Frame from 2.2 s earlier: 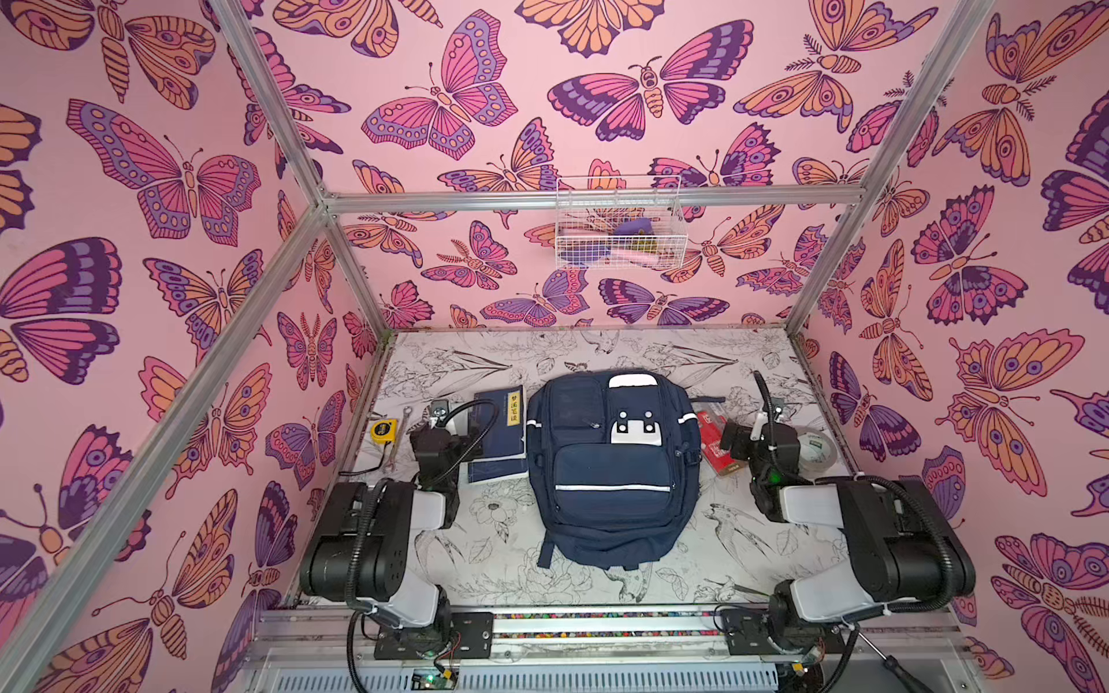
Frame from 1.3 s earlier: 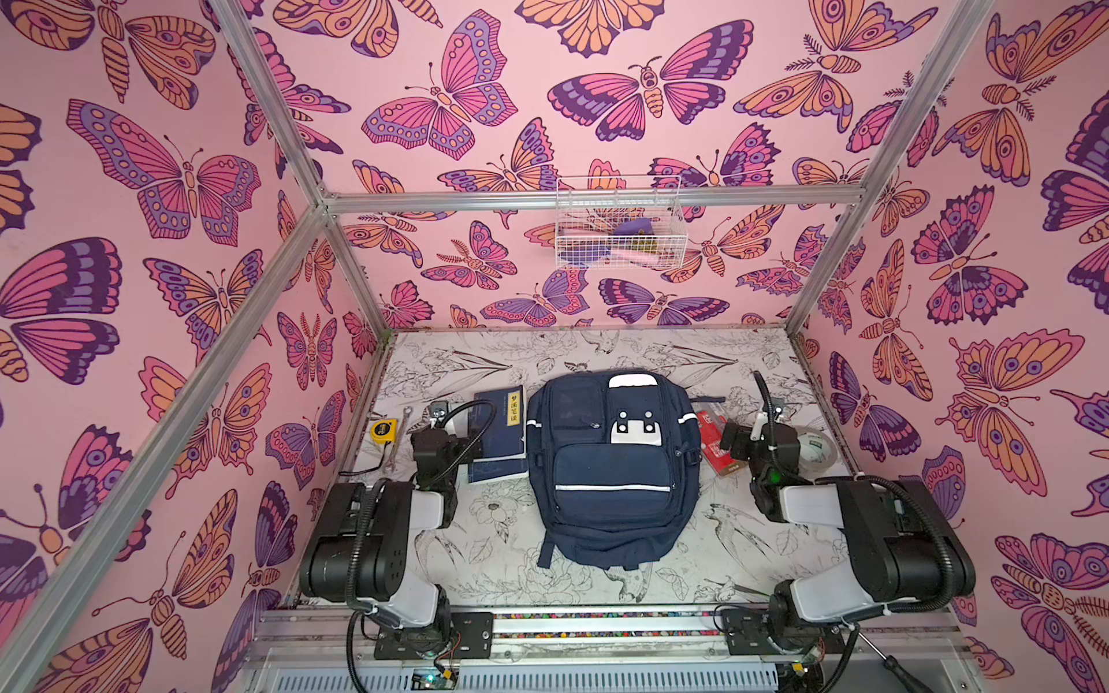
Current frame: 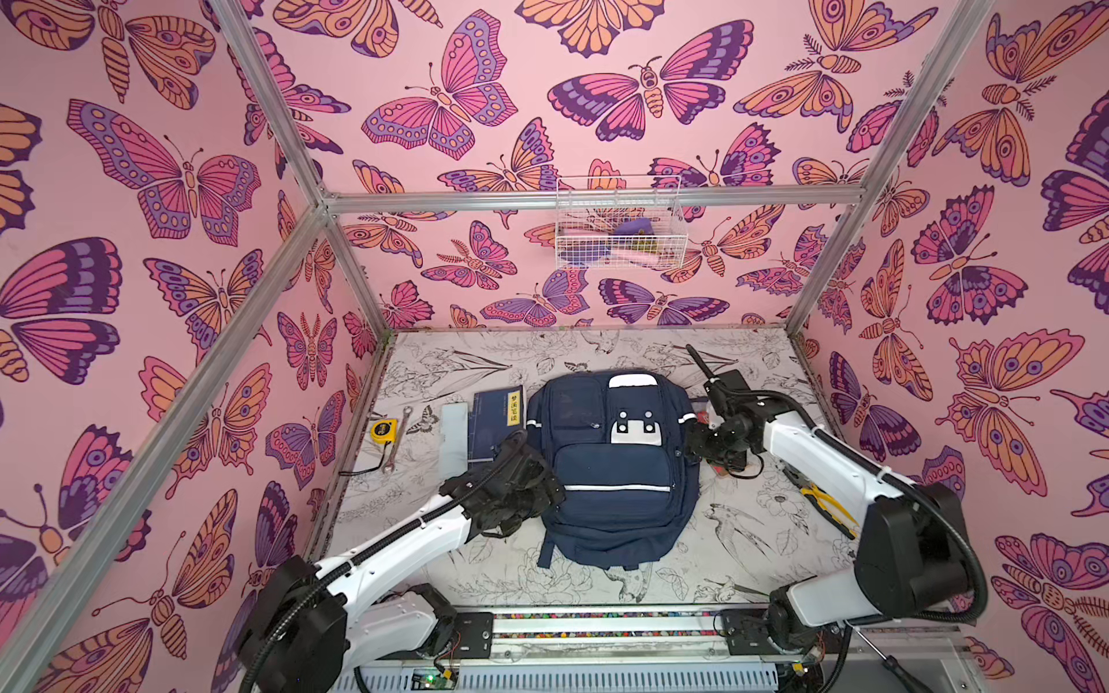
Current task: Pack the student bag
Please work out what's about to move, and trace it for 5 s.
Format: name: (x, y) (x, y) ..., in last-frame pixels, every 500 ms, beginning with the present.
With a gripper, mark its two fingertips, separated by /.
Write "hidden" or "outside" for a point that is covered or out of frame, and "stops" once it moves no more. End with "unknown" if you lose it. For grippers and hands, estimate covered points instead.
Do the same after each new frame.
navy backpack: (612, 466) (607, 466) (595, 464) (600, 464) (612, 458) (628, 448) (629, 446) (631, 444) (624, 432) (619, 421) (619, 421)
robot's left gripper: (526, 513)/(562, 490) (546, 509)/(555, 501) (521, 489)/(524, 486) (522, 517)/(557, 502) (548, 523)/(573, 515) (551, 491)/(584, 481) (576, 498)/(609, 487) (569, 481)/(603, 475) (571, 496)/(608, 484) (580, 481)/(606, 466) (591, 466)/(592, 466)
robot's right gripper: (683, 453)/(714, 461) (675, 471)/(679, 472) (663, 476)/(666, 477) (658, 462)/(686, 468) (685, 469)/(689, 470) (694, 464)/(704, 468) (680, 459)/(705, 467) (655, 510)/(681, 522) (644, 495)/(644, 495) (633, 475)/(633, 475) (632, 477)/(634, 478)

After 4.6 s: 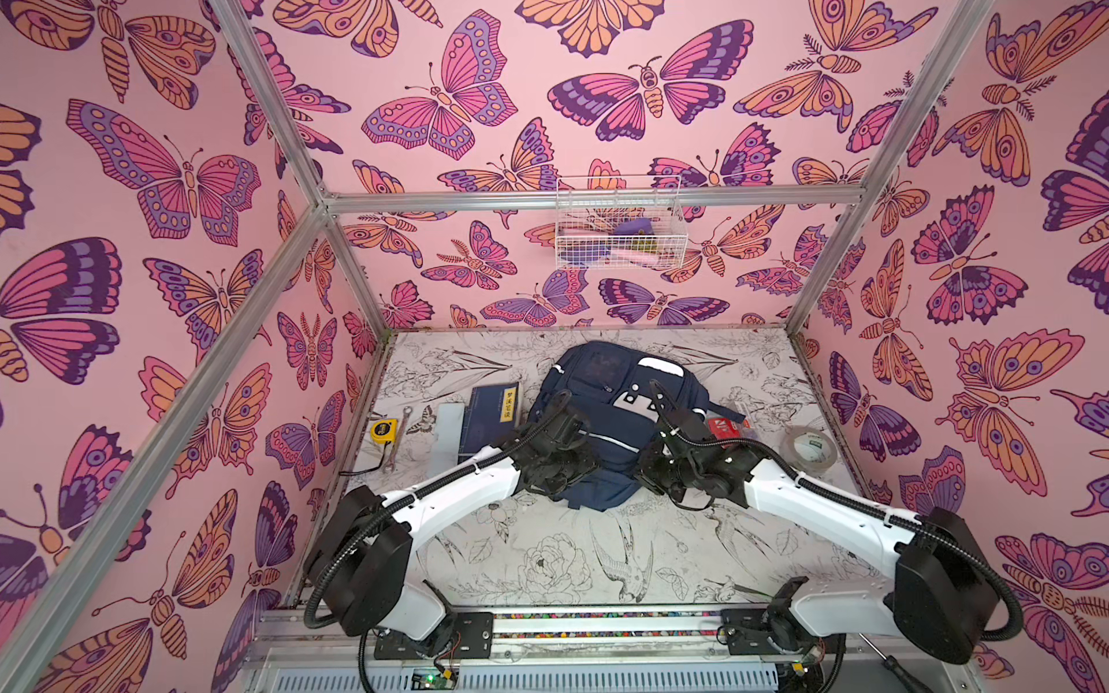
robot's left gripper: (581, 474)/(602, 461) (591, 465)/(592, 465) (594, 451)/(594, 451) (599, 439)/(599, 439) (598, 435)/(598, 435) (597, 433)/(597, 433) (597, 433)/(597, 433) (597, 440)/(597, 440) (594, 432)/(594, 432) (595, 423)/(595, 423) (594, 419)/(594, 419)
robot's right gripper: (632, 476)/(633, 476) (628, 467)/(642, 475) (678, 474)/(698, 475) (663, 467)/(676, 468) (660, 454)/(669, 455) (658, 456)/(660, 456) (664, 456)/(666, 456) (670, 476)/(672, 476) (663, 467)/(677, 469) (657, 459)/(666, 460) (657, 450)/(665, 450)

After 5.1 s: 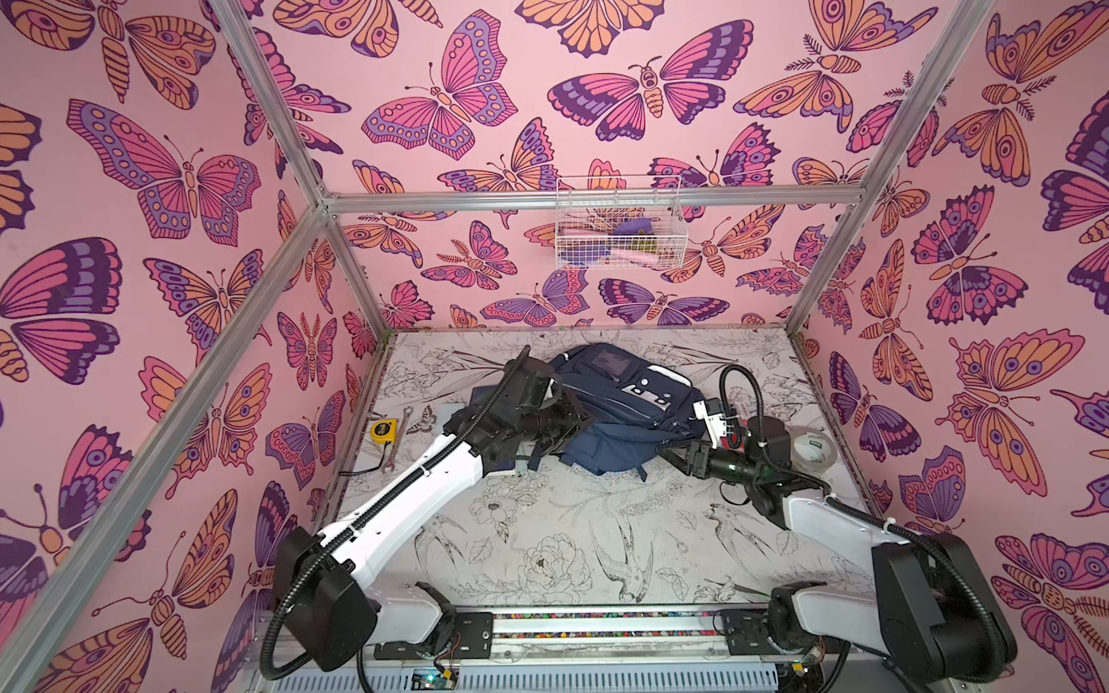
navy backpack: (620, 407) (619, 407) (620, 407) (618, 414) (616, 422) (620, 426) (629, 428) (632, 432) stops
robot's left gripper: (594, 418)/(594, 418) (592, 416)/(592, 416) (590, 419)/(590, 419) (588, 442)/(588, 442) (530, 450)/(549, 425) (539, 459)/(548, 448) (551, 457)/(552, 456) (550, 474)/(554, 469) (540, 475)/(556, 453) (570, 464)/(572, 461) (564, 459)/(565, 458)
robot's right gripper: (657, 450)/(664, 449) (659, 449)/(660, 449) (653, 462)/(654, 462) (627, 483)/(628, 483) (613, 489)/(615, 489) (619, 495)/(621, 495) (587, 491)/(589, 491) (573, 482)/(574, 481) (607, 498)/(608, 498) (606, 497)/(607, 496) (562, 489)/(564, 488)

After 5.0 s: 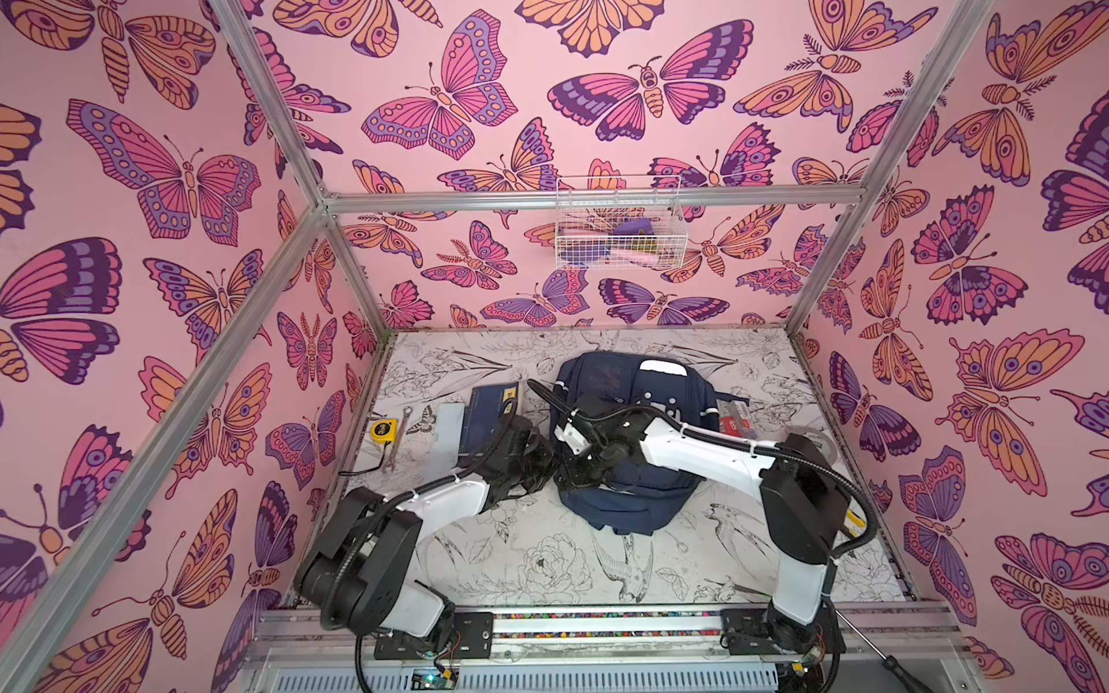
navy backpack: (632, 438) (612, 445) stops
blue book with yellow label: (490, 423) (490, 423) (490, 423) (490, 423) (490, 423) (490, 423) (492, 421) (496, 418) (496, 415) (519, 406) (541, 405)
robot's left gripper: (564, 459)/(565, 458) (549, 472)/(550, 471) (548, 477)/(548, 477) (542, 483)/(554, 466) (462, 452)/(491, 425) (453, 438)/(471, 416) (460, 434)/(478, 412) (469, 433)/(485, 414) (468, 434)/(486, 413) (462, 416)/(481, 389) (528, 410)/(531, 392)
robot's right gripper: (562, 489)/(564, 488) (568, 494)/(570, 494) (551, 508)/(553, 507) (544, 502)/(565, 499) (512, 447)/(536, 445) (504, 431)/(527, 433) (501, 429)/(524, 434) (501, 426)/(517, 431) (510, 422)/(512, 423) (528, 416)/(530, 417) (560, 429)/(562, 430)

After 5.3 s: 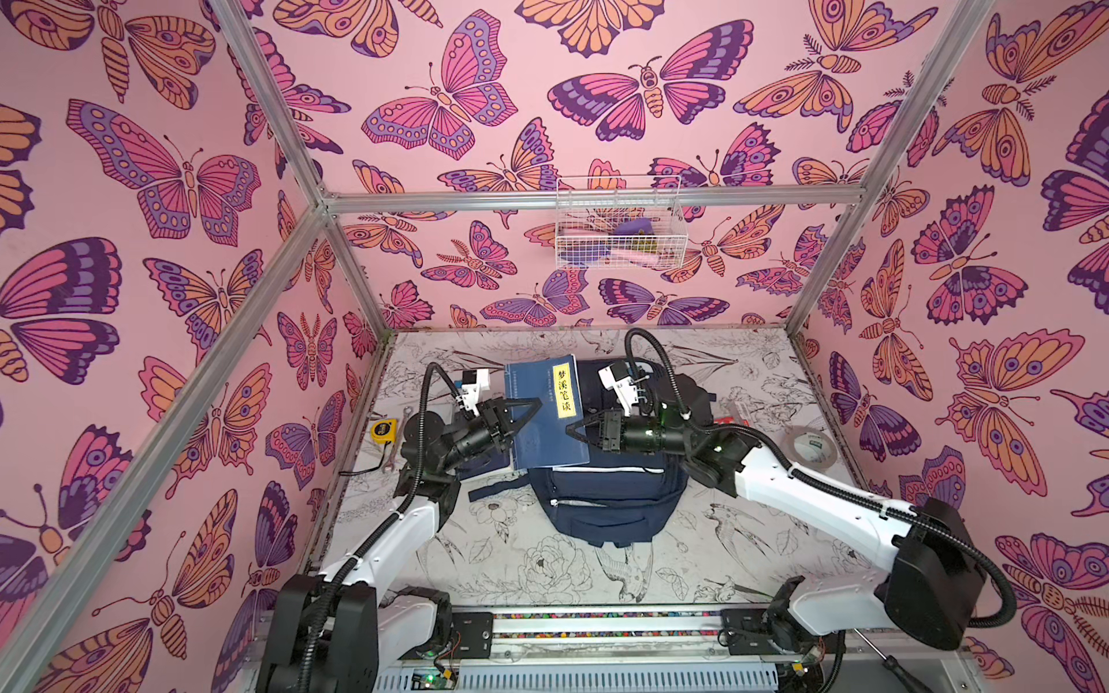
blue book with yellow label: (548, 412) (564, 417) (587, 429) (650, 436) (704, 470) (691, 484) (717, 488) (743, 492) (741, 491) (736, 483) (727, 470)
robot's left gripper: (540, 406)/(540, 403) (557, 408)/(557, 407) (572, 417)/(572, 416) (551, 399)/(575, 398) (601, 460)/(631, 486) (592, 467)/(617, 492) (609, 463)/(612, 465) (609, 465)/(636, 495) (604, 465)/(633, 497) (645, 466)/(675, 496) (653, 454)/(654, 455)
robot's right gripper: (566, 433)/(568, 433) (591, 421)/(605, 423) (592, 424)/(592, 424) (661, 432)/(662, 432) (711, 463)/(714, 464) (697, 480)/(698, 479) (723, 473)/(726, 475) (748, 485)/(752, 487) (748, 486)/(752, 488) (738, 483)/(742, 485) (741, 472)/(744, 474)

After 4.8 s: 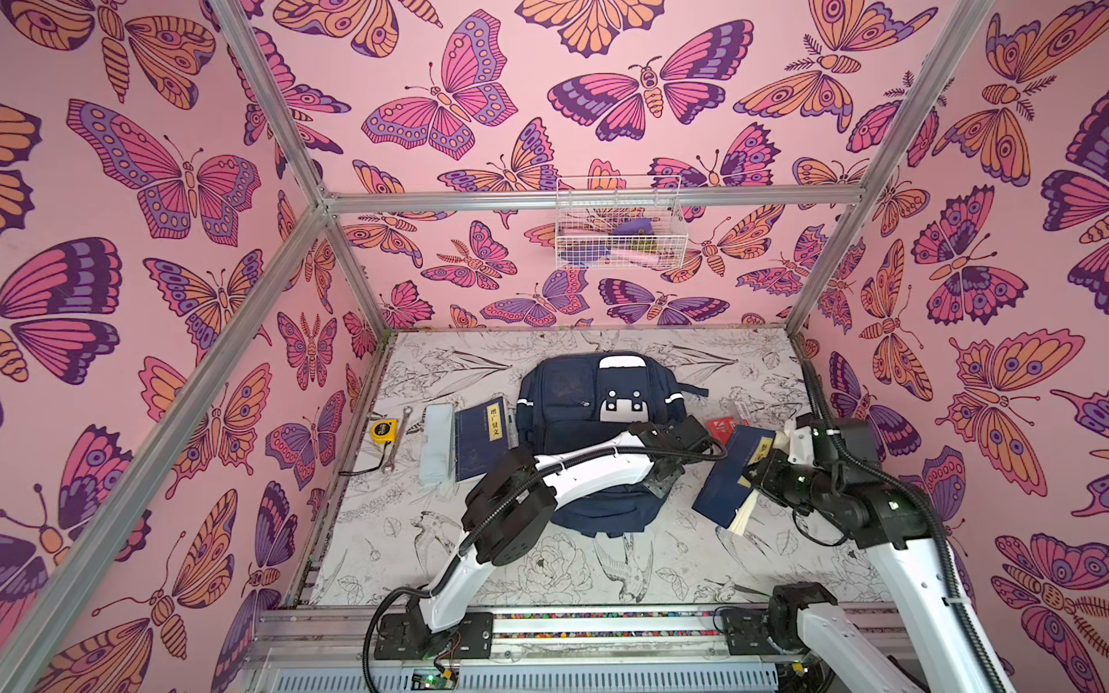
navy backpack: (601, 440) (605, 428) (603, 418) (609, 420) (615, 422) (625, 431) (638, 445) (628, 449) (605, 447) stops
blue book with yellow label: (735, 476) (716, 459) (684, 440) (669, 443) (654, 446) hidden hidden hidden hidden hidden hidden
robot's left gripper: (645, 470)/(650, 474) (658, 420)/(659, 420) (643, 385)/(644, 385) (646, 375)/(647, 375) (649, 376)/(650, 376) (649, 381)/(650, 381) (647, 393)/(648, 393) (650, 432)/(652, 431) (644, 432)/(646, 432) (516, 392)/(543, 378) (472, 440)/(492, 422)
robot's right gripper: (743, 471)/(746, 473) (728, 455)/(730, 456) (700, 439)/(700, 441) (701, 454)/(701, 455) (690, 446)/(691, 448) (633, 417)/(635, 418) (645, 415)/(668, 428) (704, 438)/(734, 447) (689, 432)/(716, 440) (599, 393)/(621, 397) (511, 438)/(530, 438)

